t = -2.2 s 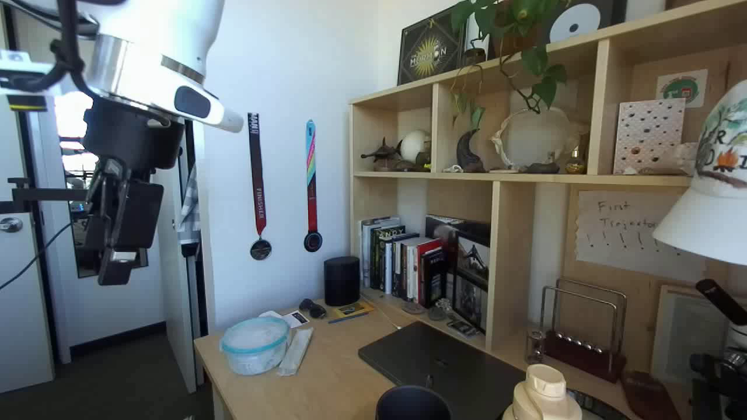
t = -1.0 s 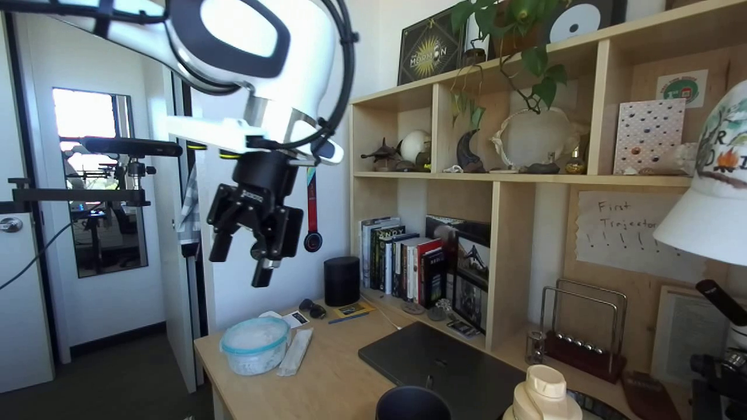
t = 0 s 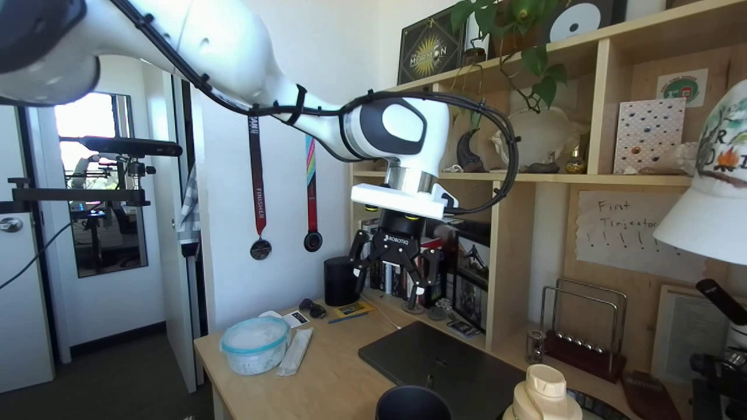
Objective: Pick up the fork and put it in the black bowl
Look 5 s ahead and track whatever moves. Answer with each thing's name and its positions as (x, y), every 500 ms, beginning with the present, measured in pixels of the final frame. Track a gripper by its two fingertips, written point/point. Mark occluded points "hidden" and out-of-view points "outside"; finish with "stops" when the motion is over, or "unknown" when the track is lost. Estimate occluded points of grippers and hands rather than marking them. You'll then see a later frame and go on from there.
gripper: (410, 309)/(362, 294) (439, 328)/(392, 316) (442, 345)/(397, 335) (441, 364)/(398, 354) (438, 377)/(398, 367) (433, 388)/(395, 378) (435, 395)/(397, 385) (436, 397)/(398, 387) (428, 406)/(391, 392) (427, 405)/(390, 390) (416, 403)/(396, 395)

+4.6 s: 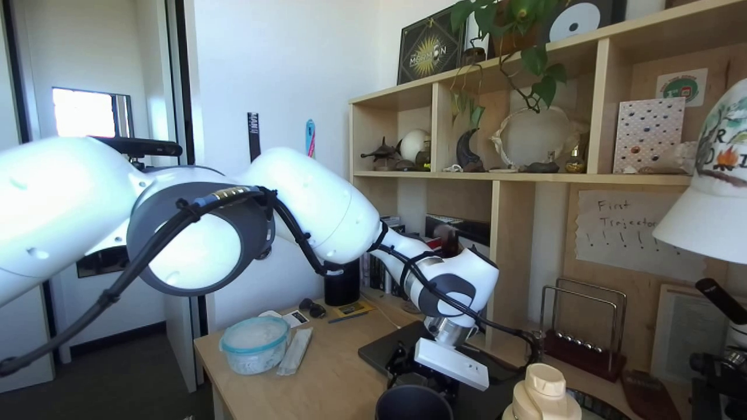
metal fork: hidden hidden hidden hidden (417, 363) (439, 340) (473, 332) (489, 330) (490, 330) (502, 343) (516, 357)
gripper: (426, 405)/(390, 389) (414, 402)/(398, 396) (407, 400)/(405, 399) (405, 390)/(403, 389) (412, 344)/(410, 343) (436, 324)/(434, 323) (466, 314)/(464, 313) (485, 313)/(483, 312) (485, 312)/(483, 312) (486, 325)/(484, 325) (508, 344)/(506, 344)

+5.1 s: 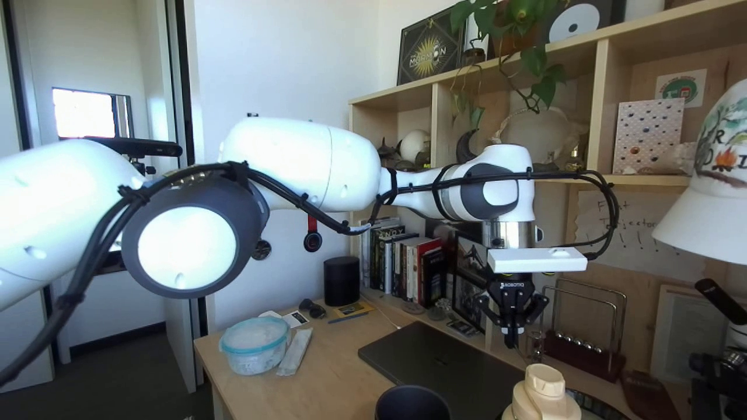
gripper: (513, 347)/(511, 347) (524, 359)/(522, 359) (531, 355)/(529, 356) (526, 352)/(525, 353) (526, 363)/(525, 364) (530, 374)/(528, 375) (526, 381)/(525, 381) (526, 389)/(525, 389) (529, 388)/(523, 392) (539, 380)/(515, 395) (534, 343)/(502, 359)

